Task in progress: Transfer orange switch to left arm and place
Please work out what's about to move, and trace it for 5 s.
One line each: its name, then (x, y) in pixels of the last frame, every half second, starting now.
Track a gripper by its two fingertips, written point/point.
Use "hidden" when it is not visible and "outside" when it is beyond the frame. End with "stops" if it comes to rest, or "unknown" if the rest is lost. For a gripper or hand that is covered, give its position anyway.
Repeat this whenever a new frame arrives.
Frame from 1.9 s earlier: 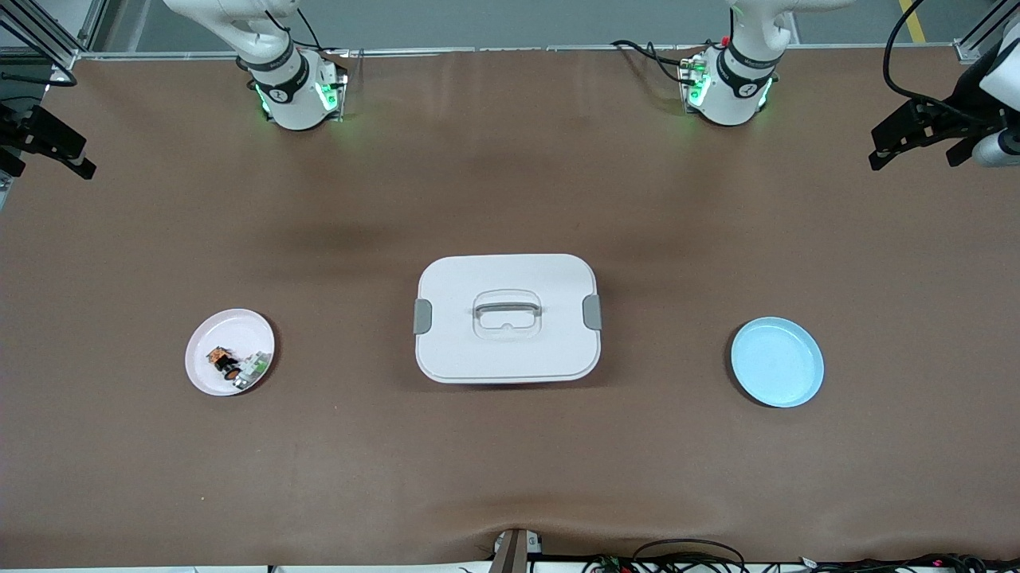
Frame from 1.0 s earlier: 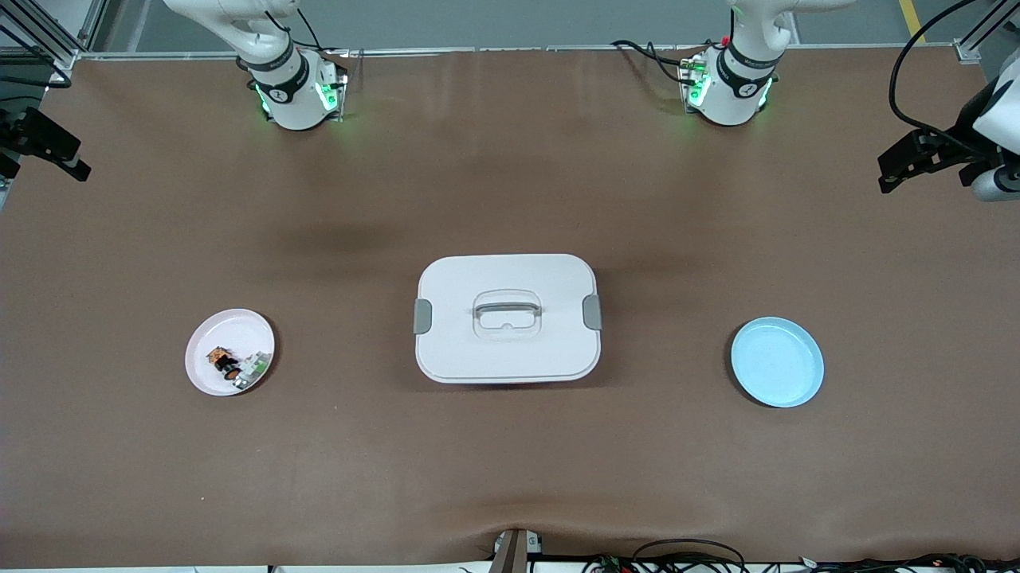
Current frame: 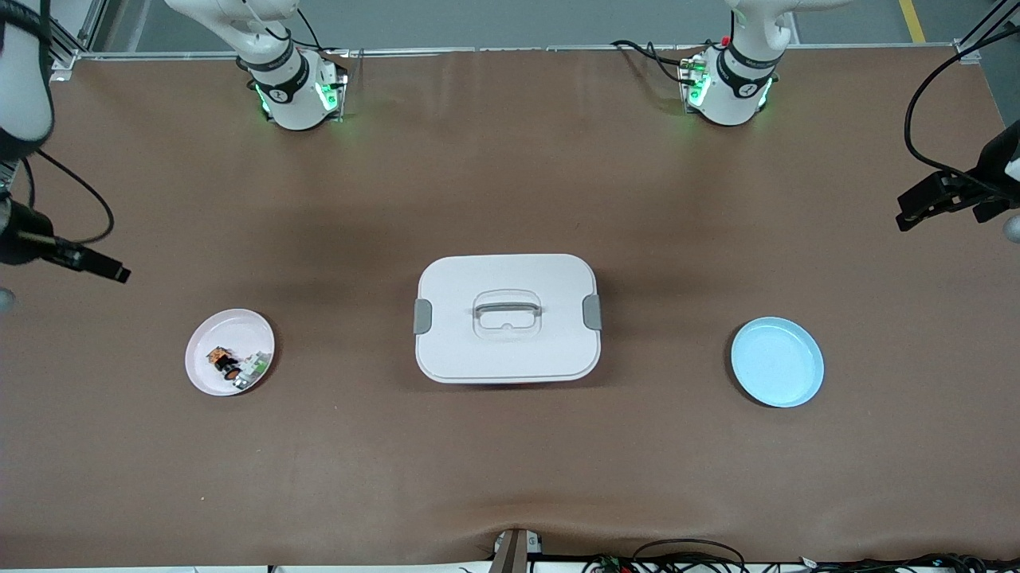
robot's right gripper: (76, 260)/(125, 276) (129, 308)/(166, 332) (161, 335)/(193, 359) (180, 351)/(207, 377) (188, 354)/(212, 381) (195, 356)/(219, 383) (201, 352)/(225, 379) (209, 345)/(233, 372) (213, 346)/(235, 370) (211, 349)/(232, 367) (197, 355)/(221, 368)

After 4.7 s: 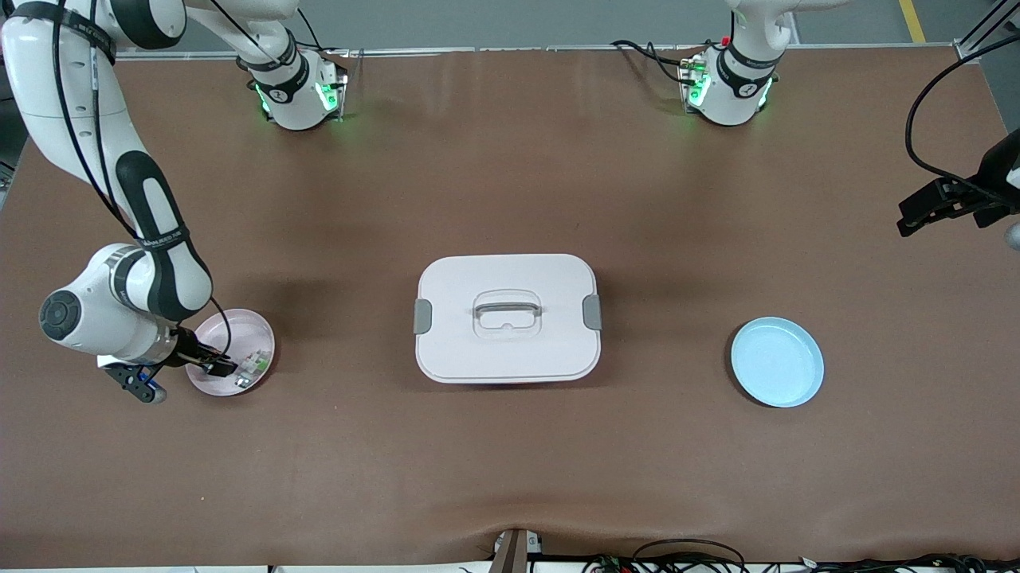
orange and black switch: (220, 363) (205, 356) (206, 346) (243, 330) (315, 308) (415, 276) (514, 278) (557, 265) (576, 249) stops
robot's left gripper: (903, 231)/(973, 223) (886, 236)/(953, 229) (865, 258)/(926, 252) (857, 272)/(915, 267) (858, 273)/(915, 267) (831, 277)/(878, 273) (795, 273)/(831, 274) (719, 272)/(761, 288) (648, 274)/(691, 294) (599, 253)/(644, 273) (577, 244)/(621, 264)
robot's right gripper: (208, 351)/(230, 367) (189, 358)/(215, 369) (182, 342)/(213, 344) (225, 341)/(261, 323) (297, 328)/(328, 293) (411, 294)/(431, 252) (521, 298)/(531, 256) (558, 285)/(568, 243) (578, 267)/(587, 225) stops

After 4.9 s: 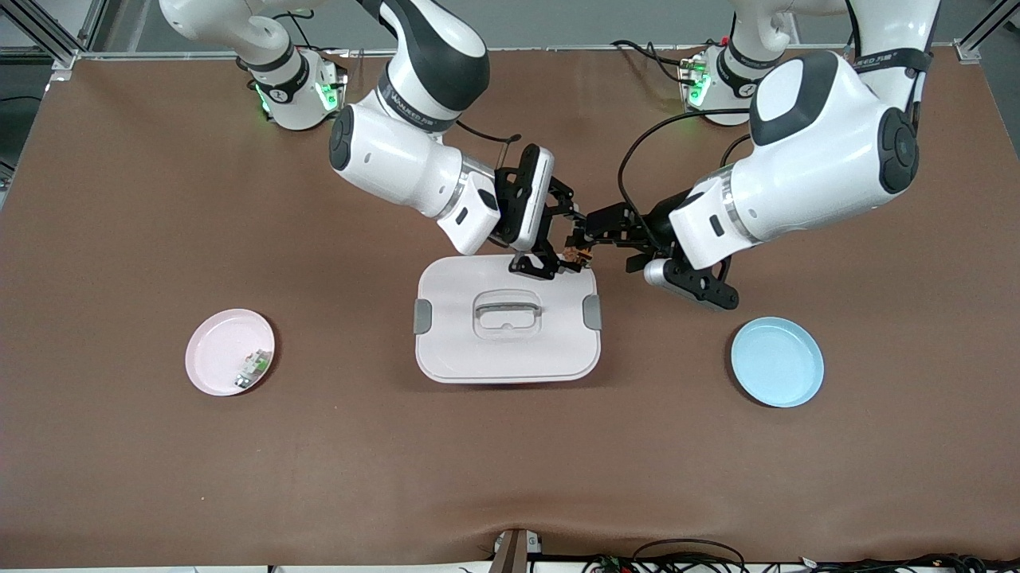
orange and black switch: (579, 244) (577, 244) (576, 244) (574, 244) (574, 244) (578, 247) (585, 254) (610, 264) (672, 276) (735, 289) (771, 305)
robot's left gripper: (579, 243)/(624, 264) (568, 243)/(610, 261) (565, 244)/(599, 258) (561, 245)/(587, 255) (563, 247)/(580, 253) (563, 247)/(580, 253) (568, 250)/(585, 256) (592, 266)/(610, 269) (660, 278)/(679, 279) (731, 291)/(750, 288) (761, 305)/(779, 301)
robot's right gripper: (577, 268)/(587, 225) (577, 269)/(586, 226) (576, 269)/(586, 227) (576, 269)/(586, 227) (576, 269)/(586, 227) (576, 270)/(586, 227) (570, 277)/(584, 220) (542, 293)/(559, 237) (462, 288)/(488, 238) (359, 278)/(396, 241) (244, 281)/(290, 258)

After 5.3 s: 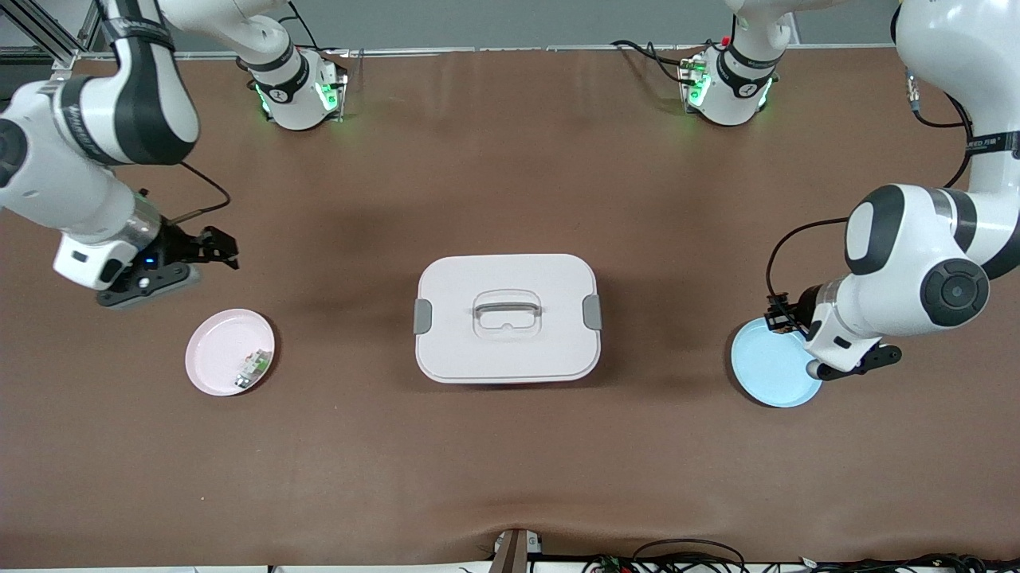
orange and black switch: (781, 318) (783, 327) (786, 337) (788, 347) (785, 355) stops
robot's left gripper: (770, 319)/(787, 314) (773, 328)/(788, 323) (772, 336)/(787, 331) (781, 355)/(796, 351) (778, 365)/(796, 360) (784, 378)/(826, 366) (834, 372)/(883, 356) (889, 345)/(947, 326) (911, 283)/(974, 262) (918, 228)/(984, 207) (901, 193)/(970, 178)
robot's right gripper: (180, 282)/(231, 265) (90, 284)/(152, 273) (26, 265)/(97, 258) (31, 261)/(99, 262) (30, 261)/(98, 261) (29, 261)/(97, 262) (31, 263)/(98, 262) (35, 263)/(102, 262) (49, 239)/(114, 238) (42, 229)/(108, 229) (26, 224)/(94, 224)

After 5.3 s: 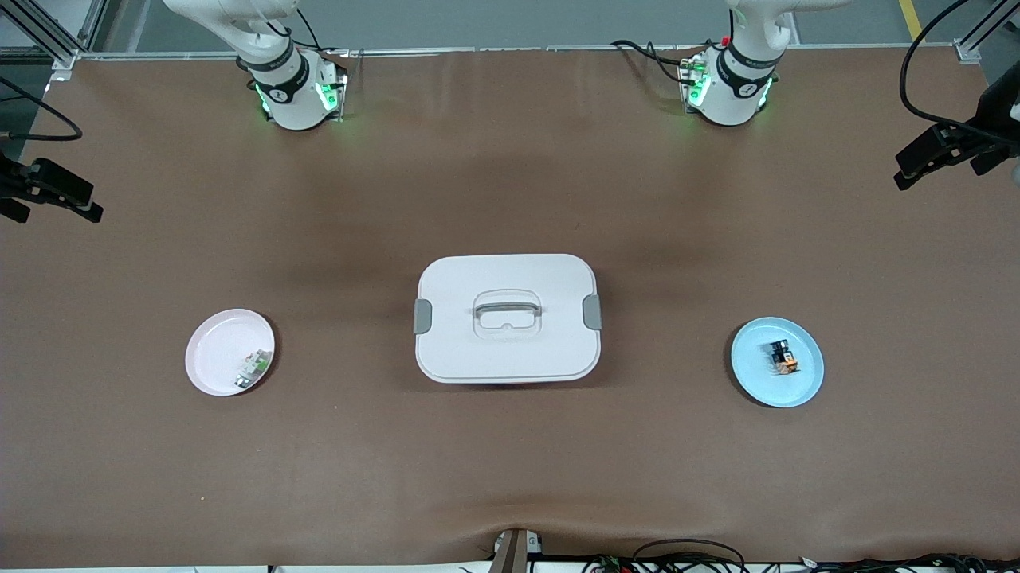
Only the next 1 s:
robot's left gripper: (900, 185)/(970, 171) (886, 182)/(955, 171) (872, 176)/(941, 166)

